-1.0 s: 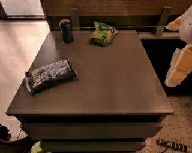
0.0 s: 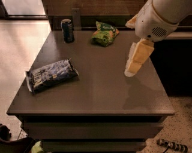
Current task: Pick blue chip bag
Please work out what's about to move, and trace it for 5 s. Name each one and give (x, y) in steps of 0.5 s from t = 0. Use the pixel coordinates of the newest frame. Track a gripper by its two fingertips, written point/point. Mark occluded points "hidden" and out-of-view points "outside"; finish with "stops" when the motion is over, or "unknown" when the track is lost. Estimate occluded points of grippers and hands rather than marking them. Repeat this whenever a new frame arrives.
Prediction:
blue chip bag: (50, 76) (50, 76) (50, 76) (50, 76) (50, 76) (50, 76) (50, 76) (48, 77) (45, 77) (45, 73) (45, 69)
robot gripper: (128, 75)/(126, 25) (97, 76)/(95, 30) (76, 81)/(76, 37) (63, 85)/(65, 42) (61, 85)/(64, 43) (59, 89)/(61, 54) (57, 87)/(59, 62) (56, 82)/(58, 67) (56, 78)/(56, 72) (56, 72)/(57, 67) (56, 67)/(57, 62)

